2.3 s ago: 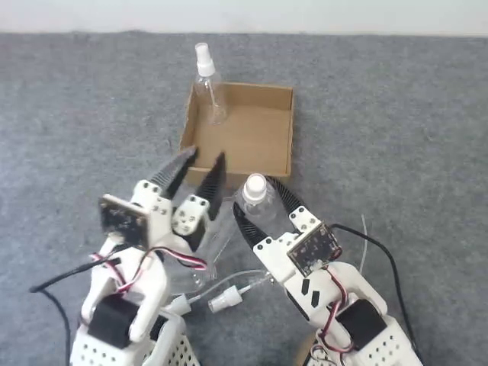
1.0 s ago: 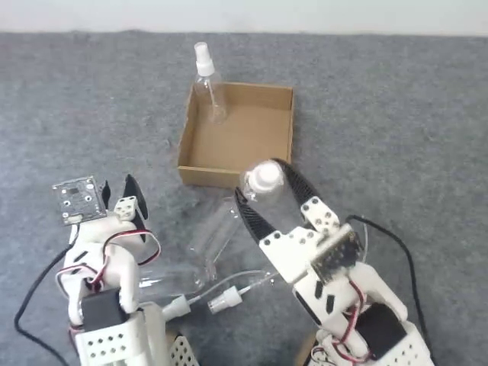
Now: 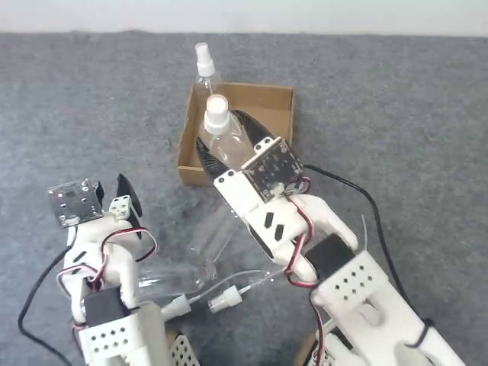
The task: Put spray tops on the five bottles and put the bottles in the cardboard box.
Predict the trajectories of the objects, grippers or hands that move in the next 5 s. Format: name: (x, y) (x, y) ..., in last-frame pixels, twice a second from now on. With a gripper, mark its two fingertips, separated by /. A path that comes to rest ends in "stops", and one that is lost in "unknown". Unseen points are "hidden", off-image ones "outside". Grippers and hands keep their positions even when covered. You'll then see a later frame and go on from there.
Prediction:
clear bottle with white spray top: (226, 137) (220, 109) (211, 100) (208, 106) (211, 107) (211, 107) (208, 105) (204, 103) (204, 105) stops
right gripper: (198, 137)/(233, 111) (195, 110)/(230, 89) (187, 101)/(221, 84) (187, 105)/(218, 89) (192, 107)/(221, 93) (191, 107)/(221, 93) (186, 105)/(217, 92) (183, 107)/(214, 94) (183, 111)/(215, 97) (184, 114)/(216, 99) (185, 119)/(219, 103)

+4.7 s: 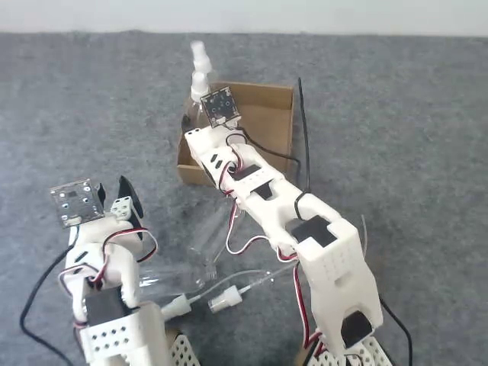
clear plastic bottle: (217, 232) (217, 232) (217, 232) (217, 232) (217, 232) (217, 232) (217, 232) (217, 232) (217, 232) (217, 234) (224, 239)
right gripper: (184, 116)/(217, 101) (185, 121)/(221, 105) (186, 124)/(225, 108) (188, 126)/(227, 110) (195, 142)/(233, 125) (199, 164)/(238, 150) (203, 186)/(242, 175) (202, 207)/(243, 201) (200, 223)/(241, 222) (201, 226)/(241, 226) (208, 227)/(246, 225)

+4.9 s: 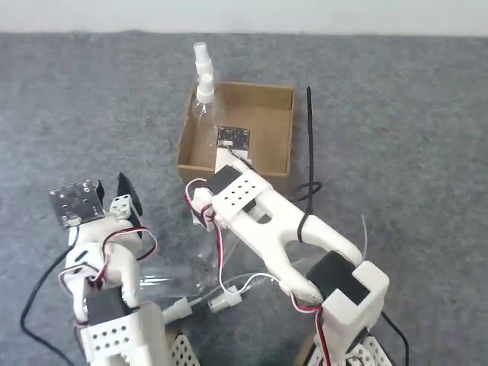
clear plastic bottle: (220, 238) (237, 241) (253, 236) (258, 232) (263, 230) (267, 229) (270, 230) (270, 230) (271, 231) (269, 226) (266, 215)
right gripper: (206, 225)/(244, 226) (218, 233)/(253, 218) (237, 232)/(267, 209) (244, 231)/(270, 200) (246, 236)/(267, 200) (244, 242)/(262, 208) (240, 239)/(259, 209) (241, 240)/(258, 211) (241, 242)/(257, 212) (241, 238)/(256, 208) (242, 224)/(257, 197)

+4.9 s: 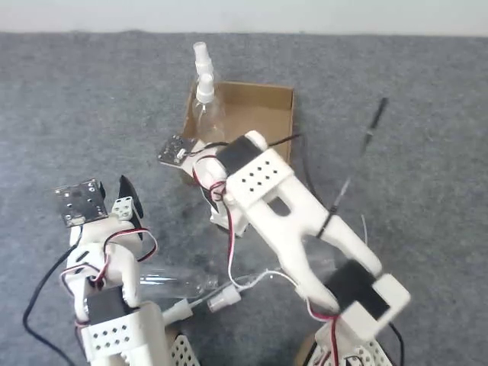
clear plastic bottle: (265, 217) (271, 209) (302, 199) (328, 186) (346, 174) (348, 173) (349, 173) (370, 170) (385, 167) stops
left gripper: (101, 181)/(122, 175) (101, 181)/(122, 175) (101, 181)/(122, 175) (95, 176)/(118, 170) (88, 170)/(113, 166) (88, 183)/(118, 182) (96, 198)/(133, 199) (135, 212)/(172, 222) (184, 239)/(214, 262) (209, 260)/(232, 286) (222, 273)/(241, 299)
right gripper: (240, 225)/(255, 198) (248, 221)/(265, 194) (280, 210)/(301, 186) (309, 194)/(333, 174) (327, 181)/(354, 164) (329, 180)/(356, 162) (330, 180)/(357, 162) (351, 173)/(380, 160) (367, 168)/(397, 158) stops

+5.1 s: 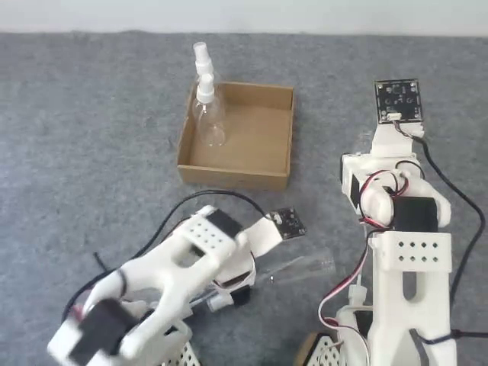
clear plastic bottle: (173, 282) (172, 270) (171, 257) (170, 249) (172, 259) (176, 276) (180, 294) stops
clear plastic bottle: (299, 269) (294, 244) (283, 216) (253, 190) (226, 186) (202, 186) (183, 193) stops
white spray top with tube: (241, 290) (232, 262) (217, 230) (183, 199) (149, 194) (117, 187) (88, 168) (92, 166) (96, 164) stops
white spray top with tube: (197, 301) (184, 279) (168, 256) (140, 240) (113, 240) (88, 241) (69, 243) (83, 240) (97, 237) (108, 235) (108, 235)
left gripper: (224, 276)/(242, 301) (222, 258)/(236, 275) (215, 235)/(224, 246) (181, 208)/(192, 220) (146, 210)/(158, 220) (113, 211)/(129, 219) (82, 206)/(103, 212) (66, 204)/(88, 206) (50, 202)/(73, 199) (34, 201)/(58, 197) (21, 209)/(41, 210)

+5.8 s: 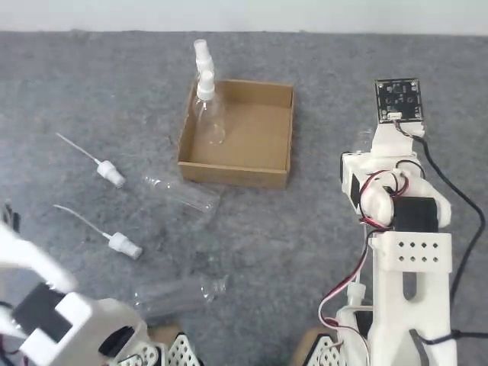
left gripper: (0, 221)/(15, 230) (24, 194)/(48, 211) (44, 187)/(63, 207) (51, 184)/(59, 209) (54, 184)/(53, 210) (55, 188)/(50, 213) (88, 204)/(78, 232) (128, 232)/(122, 253) (126, 226)/(121, 245) (124, 221)/(121, 236) (122, 215)/(120, 228)

